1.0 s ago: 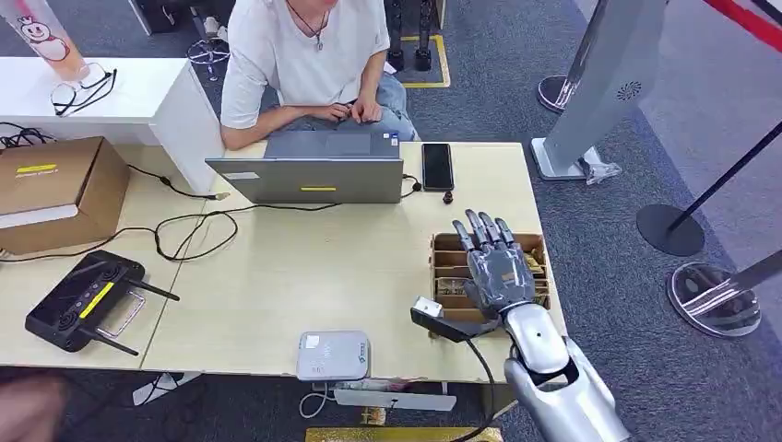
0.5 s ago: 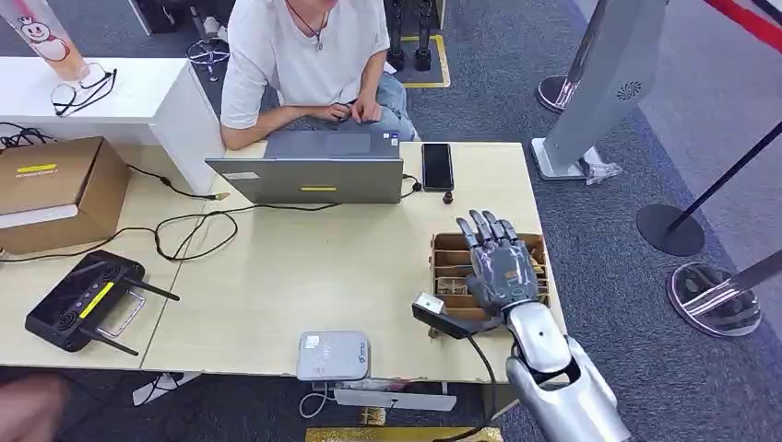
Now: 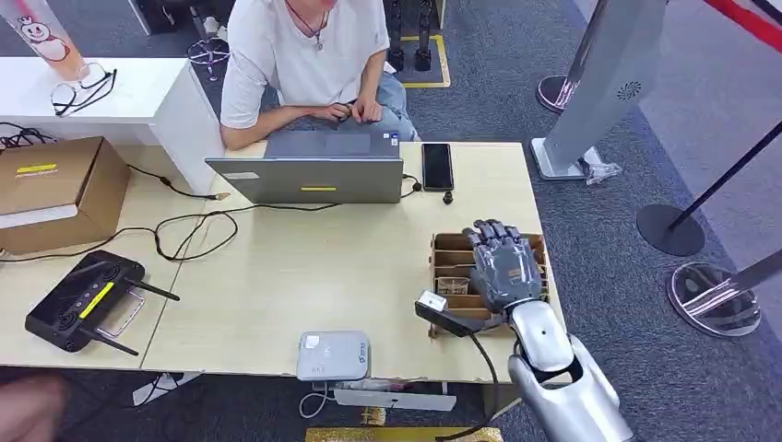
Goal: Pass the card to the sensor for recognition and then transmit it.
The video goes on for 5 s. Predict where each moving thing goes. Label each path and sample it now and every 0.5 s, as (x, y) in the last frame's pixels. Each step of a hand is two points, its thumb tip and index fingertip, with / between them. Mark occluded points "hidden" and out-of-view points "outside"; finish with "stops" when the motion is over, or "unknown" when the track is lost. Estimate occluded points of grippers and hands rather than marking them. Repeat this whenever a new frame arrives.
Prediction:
small thin card: hidden hidden hidden hidden hidden (477, 266) (474, 260) (472, 253) (470, 246) (462, 240) (446, 217)
five-fingered robot hand: (473, 271)/(466, 231) (473, 271)/(466, 232) (475, 274)/(471, 243) (476, 275)/(473, 250) (477, 273)/(475, 254) (479, 271)/(477, 258) (479, 265)/(477, 254) (479, 259)/(477, 248) (476, 254)/(475, 243) (469, 246)/(467, 235) (453, 224)/(452, 213)
human hand on the right: (356, 116)/(360, 121) (356, 115)/(360, 120) (357, 115)/(362, 120) (357, 115)/(362, 119) (357, 114)/(362, 119) (358, 114)/(363, 119) (360, 109)/(366, 115) (365, 96)/(367, 106) (376, 73)/(358, 93) (375, 66)/(350, 90) (418, 90)/(430, 117)

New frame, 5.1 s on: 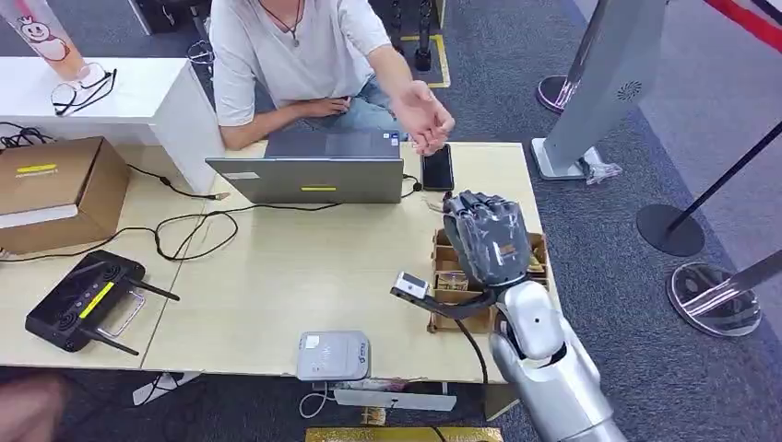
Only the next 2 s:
small thin card: (442, 211) (403, 182) (390, 147) (376, 113) (365, 85)
five-fingered robot hand: (450, 219)/(448, 208) (418, 195)/(418, 183) (406, 203)/(401, 170) (393, 211)/(385, 157) (384, 217)/(371, 147)
human hand on the right: (429, 96)/(451, 125) (431, 156)/(451, 170) (410, 124)/(426, 135) (389, 92)/(401, 100) (373, 66)/(381, 72)

